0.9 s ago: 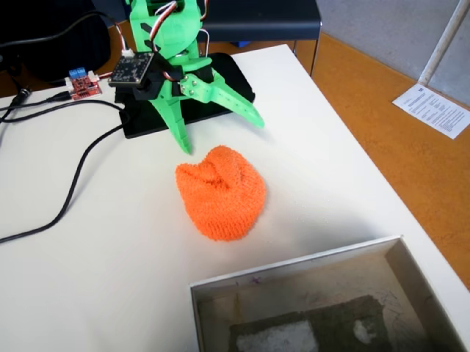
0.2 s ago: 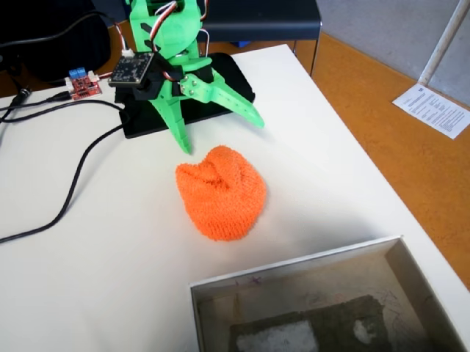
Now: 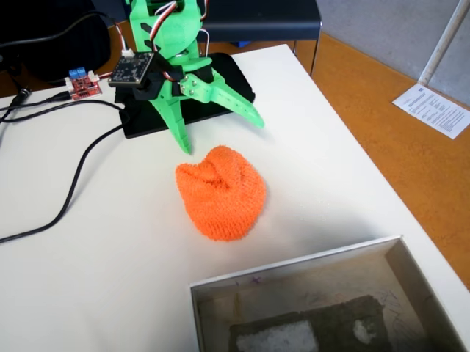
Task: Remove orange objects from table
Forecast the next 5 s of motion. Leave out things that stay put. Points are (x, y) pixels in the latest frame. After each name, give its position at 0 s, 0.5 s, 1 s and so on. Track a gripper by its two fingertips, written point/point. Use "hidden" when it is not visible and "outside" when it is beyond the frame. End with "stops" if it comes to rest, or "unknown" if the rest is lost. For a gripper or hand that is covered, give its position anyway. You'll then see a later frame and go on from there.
orange knitted cloth: (221, 193) (221, 193) (221, 193) (221, 193) (221, 193) (221, 193) (221, 193) (221, 193) (198, 216) (180, 212) (353, 238)
green robot gripper: (189, 153)/(263, 126) (189, 153)/(263, 126) (189, 153)/(263, 126) (189, 153)/(263, 126) (189, 153)/(265, 124) (162, 120)/(267, 69) (171, 191)/(271, 147) (179, 204)/(267, 165) (176, 219)/(217, 205) (151, 208)/(203, 200) (301, 278)/(355, 248)

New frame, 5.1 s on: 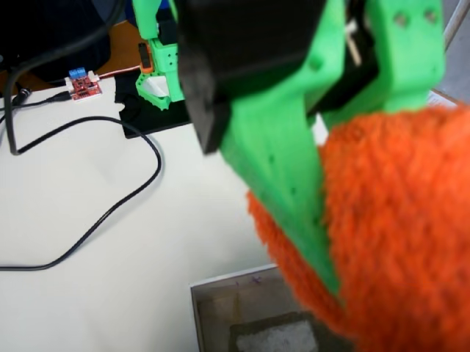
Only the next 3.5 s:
orange knitted cloth: (397, 246) (326, 304) (312, 315) (420, 190) (451, 152) (430, 175) hidden hidden
green robot gripper: (339, 297)/(393, 260) (289, 328)/(341, 306) (279, 334)/(330, 315) outside outside outside (201, 191)/(268, 163) (187, 162)/(245, 152)

